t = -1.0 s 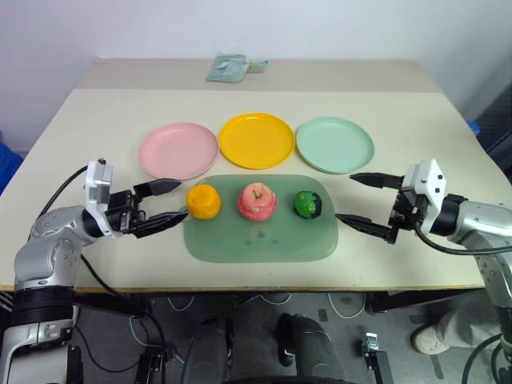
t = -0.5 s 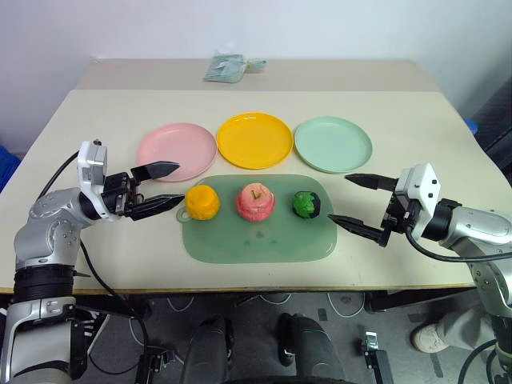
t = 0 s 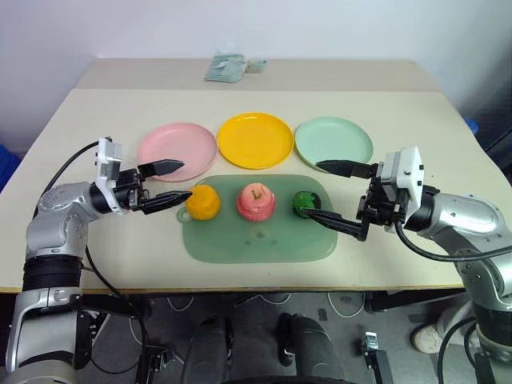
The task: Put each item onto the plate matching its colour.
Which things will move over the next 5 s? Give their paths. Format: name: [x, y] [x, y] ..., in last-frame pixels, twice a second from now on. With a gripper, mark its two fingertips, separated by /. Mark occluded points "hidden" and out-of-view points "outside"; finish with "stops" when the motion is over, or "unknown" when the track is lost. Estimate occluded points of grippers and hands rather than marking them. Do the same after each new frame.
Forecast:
yellow-orange toy fruit: [202, 202] [202, 202] [206, 184] [210, 167] [236, 123] [254, 141] [256, 143] stops
pink apple: [257, 202] [257, 202] [257, 202] [257, 202] [257, 202] [257, 202] [257, 202] [257, 202] [258, 199] [166, 130] [161, 159]
left gripper: [185, 163]/[193, 193] [202, 175]/[211, 203] [206, 162]/[218, 187] [209, 150]/[224, 171] [232, 109]/[255, 121] [251, 125]/[275, 140] [256, 145]/[271, 169] [262, 165]/[266, 198] [257, 178]/[265, 208] [157, 118]/[181, 127] [145, 116]/[178, 121]
right gripper: [315, 164]/[300, 209] [306, 177]/[291, 225] [314, 160]/[294, 205] [322, 144]/[298, 185] [333, 127]/[302, 161] [330, 125]/[298, 160] [317, 145]/[292, 183] [305, 164]/[286, 206] [306, 163]/[286, 205] [305, 130]/[278, 166] [296, 139]/[272, 179]

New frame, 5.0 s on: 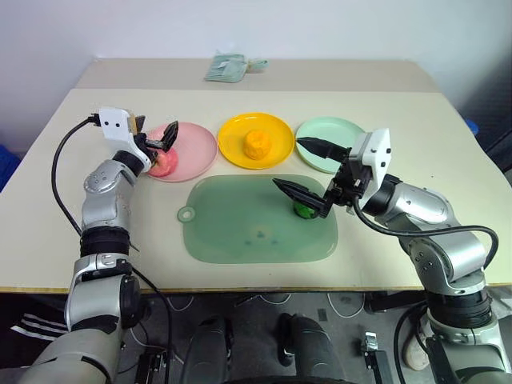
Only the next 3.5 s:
pink apple: [161, 159] [174, 159] [184, 160] [194, 150] [192, 137] stops
green and black toy fruit: [307, 204] [305, 204] [302, 204] [303, 202] [304, 197] [304, 174] [303, 151] [304, 132]
left gripper: [145, 116]/[178, 121] [177, 131]/[197, 149] [203, 162]/[207, 194] [202, 168]/[206, 201] [203, 162]/[210, 195] [201, 164]/[207, 195] [199, 167]/[205, 197] [197, 171]/[202, 199]
right gripper: [296, 139]/[272, 179] [300, 159]/[279, 194] [304, 181]/[285, 210] [305, 190]/[290, 209] [304, 184]/[291, 203] [315, 178]/[301, 204] [325, 175]/[311, 209] [332, 182]/[319, 222]

